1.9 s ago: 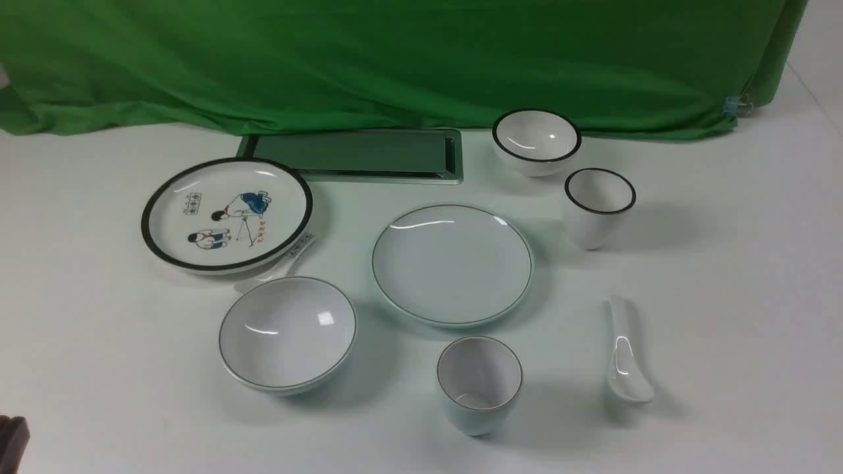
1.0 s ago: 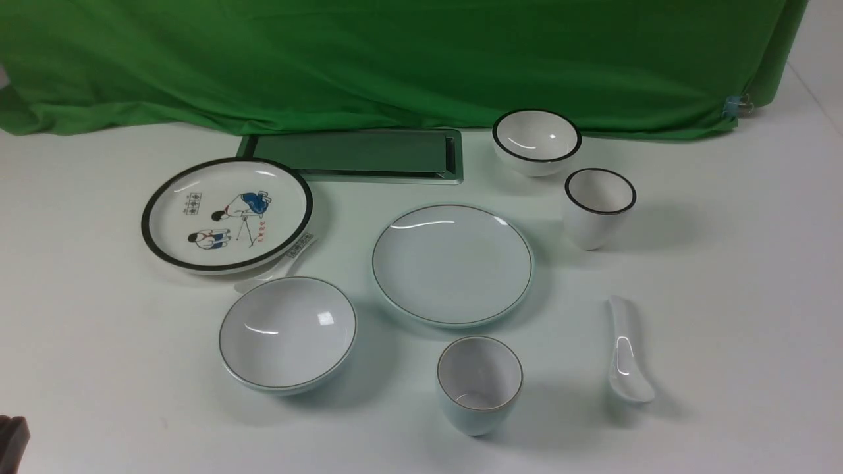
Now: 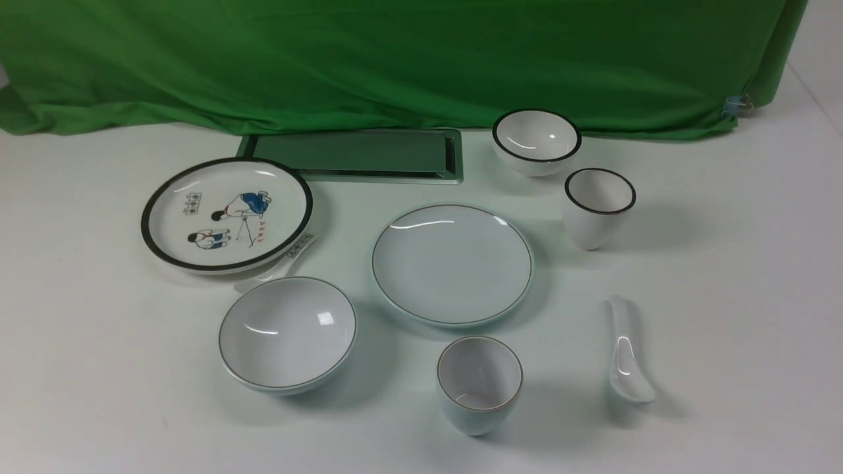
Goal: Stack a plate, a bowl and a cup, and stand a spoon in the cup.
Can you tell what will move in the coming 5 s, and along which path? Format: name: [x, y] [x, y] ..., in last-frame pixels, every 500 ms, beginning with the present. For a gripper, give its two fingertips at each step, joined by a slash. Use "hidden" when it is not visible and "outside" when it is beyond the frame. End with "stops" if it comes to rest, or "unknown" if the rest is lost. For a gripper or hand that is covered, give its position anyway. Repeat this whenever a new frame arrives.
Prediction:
pale blue bowl with thin rim: [287, 336] [287, 336] [287, 336] [287, 336] [287, 336] [351, 263] [464, 242] [464, 253] stops
pale blue cup with thin rim: [479, 384] [479, 384] [479, 384] [479, 384] [479, 384] [479, 384] [479, 384] [479, 384] [480, 377] [481, 323] [465, 225]
robot's left gripper: outside outside outside [136, 338]/[156, 343] [202, 338]/[256, 339] [268, 276]/[270, 277] [422, 228]/[424, 228] [410, 234]/[428, 237] [307, 162]/[340, 176] [248, 263]/[255, 265] [242, 251]/[250, 254]
robot's right gripper: outside outside outside [741, 376]/[742, 374] [709, 353]/[712, 350] [678, 335]/[681, 332] [652, 320]/[661, 311] [555, 329]/[597, 294] [470, 355]/[506, 320] [492, 267]/[497, 261] [477, 225]/[483, 220]

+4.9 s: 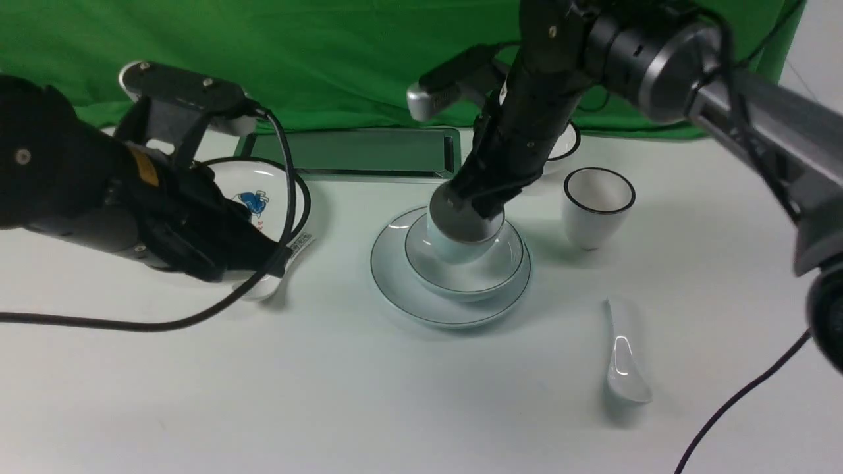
plain pale ceramic spoon: [627, 353] [627, 353] [627, 353] [632, 312] [588, 210] [495, 127] [456, 185] [453, 200] stops
robot's left gripper: [243, 251]/[250, 254] [246, 241]/[254, 244] [248, 243]/[257, 247] [249, 244]/[259, 247] [251, 236]/[262, 241] [254, 230]/[264, 234] [252, 231]/[263, 235] [138, 285]/[151, 290] [13, 325]/[29, 332] stops
robot's right gripper: [477, 205]/[483, 201] [474, 225]/[515, 197] [606, 281]/[652, 258] [591, 321]/[625, 311] [573, 107]/[589, 103] [445, 58]/[463, 52] [429, 139]/[447, 130] [478, 57]/[482, 55] [714, 105]/[717, 104] [748, 181]/[758, 174] [826, 263]/[828, 262]

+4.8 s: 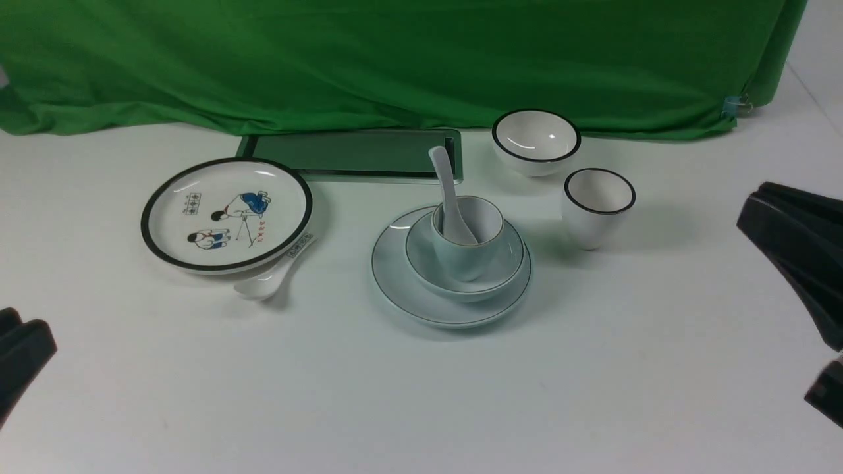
robot's left gripper: [12, 325]/[31, 334] [8, 324]/[30, 333] [6, 323]/[30, 333] [6, 323]/[30, 333] [6, 323]/[30, 333] outside/[2, 300] outside stops
robot's right gripper: [766, 198]/[775, 192] outside outside outside outside outside outside outside outside stops

